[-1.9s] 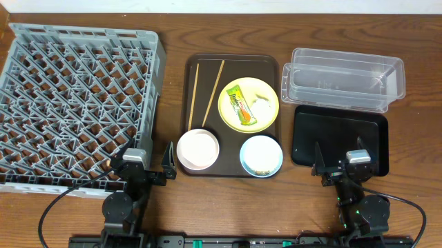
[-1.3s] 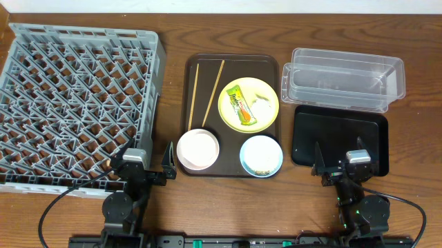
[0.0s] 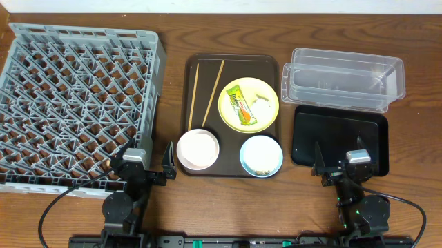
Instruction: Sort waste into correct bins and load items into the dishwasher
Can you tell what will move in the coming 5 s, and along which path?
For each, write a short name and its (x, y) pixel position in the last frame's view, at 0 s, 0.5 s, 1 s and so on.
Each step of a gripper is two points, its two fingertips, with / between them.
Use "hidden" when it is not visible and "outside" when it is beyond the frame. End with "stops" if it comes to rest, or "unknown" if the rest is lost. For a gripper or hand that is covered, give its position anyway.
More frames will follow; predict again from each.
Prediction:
white cup: (198, 148) (198, 148) (198, 148) (198, 148) (198, 148) (198, 148) (198, 148) (198, 149) (202, 144) (227, 98) (213, 108)
robot's left gripper: (145, 140)/(179, 151) (144, 140)/(179, 151) (148, 133)/(184, 149) (137, 115)/(177, 131) (139, 119)/(178, 130) (131, 138)/(170, 142) (131, 145)/(166, 138) (133, 146)/(167, 138) (145, 132)/(177, 129) (174, 101)/(178, 104) (198, 114)/(192, 121)
robot's right gripper: (317, 144)/(355, 139) (318, 143)/(356, 139) (310, 143)/(347, 133) (303, 104)/(339, 94) (253, 90)/(279, 83) (217, 136)/(235, 130) (212, 142)/(228, 134) (205, 146)/(217, 138) (213, 138)/(213, 138) (236, 91)/(236, 91) (213, 101)/(213, 101)

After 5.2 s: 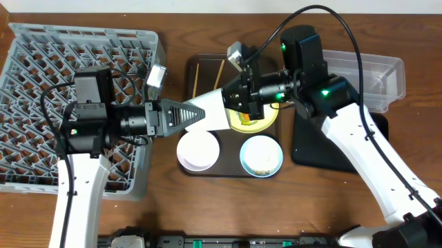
white cup: (208, 112) (210, 112) (166, 118) hidden hidden (70, 169) (76, 169) hidden hidden hidden hidden
robot's left gripper: (200, 116)/(196, 122) (203, 119)/(199, 126) (171, 126)/(183, 121) (78, 166)/(100, 147) (67, 174)/(84, 153) (67, 181)/(81, 147) (88, 146)/(105, 120) (144, 137)/(174, 140) (140, 138)/(176, 142) stops
robot's right gripper: (210, 101)/(210, 101) (208, 104)/(213, 87) (237, 93)/(250, 80) (235, 99)/(250, 86) (236, 103)/(251, 90) (236, 103)/(252, 90) (238, 101)/(256, 89) (217, 116)/(239, 109) (244, 101)/(261, 96) (267, 104)/(267, 104) (301, 62)/(301, 62)

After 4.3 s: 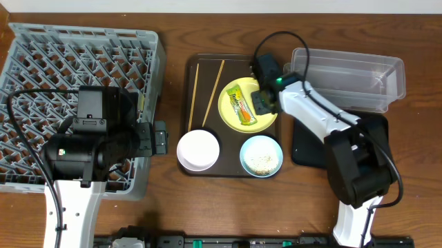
green snack wrapper: (241, 105) (241, 105) (241, 105) (241, 105) (246, 100) (302, 73) (317, 67) (315, 71) (315, 74) stops
robot's right gripper: (263, 105)/(273, 103) (274, 77)/(274, 77) (294, 74)/(316, 74) (233, 100)/(252, 93) (246, 110)/(246, 110) (317, 64)/(323, 65) (312, 76)/(318, 76) (317, 72)/(317, 72) (305, 64)/(305, 64) (246, 142)/(261, 137) (239, 158)/(242, 157)

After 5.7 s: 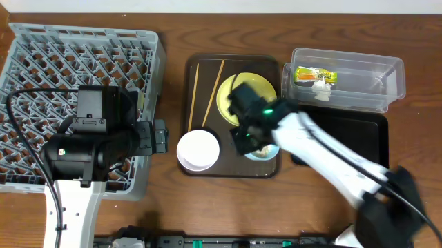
light blue bowl: (260, 141) (295, 123) (311, 127) (312, 128) (313, 126) (319, 126) (316, 127) (293, 134) (269, 141) (251, 146) (252, 146)
rice and food scraps: (260, 145) (299, 130) (317, 138) (319, 145) (319, 149) (321, 148) (323, 147) (323, 145) (323, 143) stops
robot's right gripper: (241, 146)/(241, 146) (292, 115)/(292, 115) (308, 126)/(308, 126) (311, 130)/(311, 130) (315, 125)/(315, 125) (319, 125)/(319, 125) (322, 125)/(322, 125) (299, 134)/(299, 134) (250, 152)/(250, 152) (236, 165)/(250, 155) (251, 108)/(268, 102)

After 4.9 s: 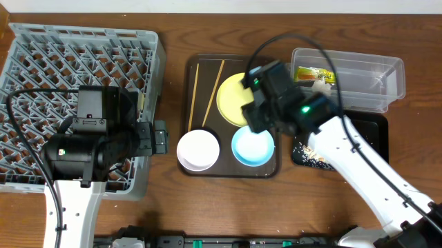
robot's left gripper: (140, 137)/(175, 141) (140, 138)/(176, 141) (150, 124)/(183, 126) (150, 124)/(183, 126) (150, 124)/(183, 126) (150, 124)/(183, 126) (150, 124)/(183, 126) (150, 124)/(183, 126) (150, 124)/(183, 126) (169, 105)/(197, 109) (197, 98)/(211, 103)
robot's right gripper: (245, 115)/(261, 107) (256, 101)/(282, 96) (251, 100)/(285, 94) (252, 103)/(287, 98) (307, 89)/(354, 80) (340, 126)/(386, 125) (325, 140)/(364, 139) (321, 142)/(359, 140) stops

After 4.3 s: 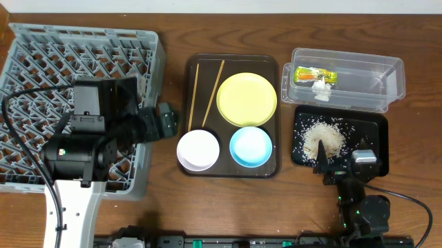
wooden chopstick: (193, 97) (193, 97) (192, 98) (193, 98) (191, 98) (189, 99) (195, 97) (170, 90) hidden hidden hidden
robot's left gripper: (154, 121)/(186, 122) (196, 103)/(218, 109) (196, 103)/(206, 106) (201, 107)/(203, 107) (194, 102)/(205, 103) (190, 97)/(202, 99) (197, 104)/(201, 105) (185, 99)/(185, 100) (144, 96)/(145, 96) (165, 87)/(180, 92) (204, 102)/(215, 107)

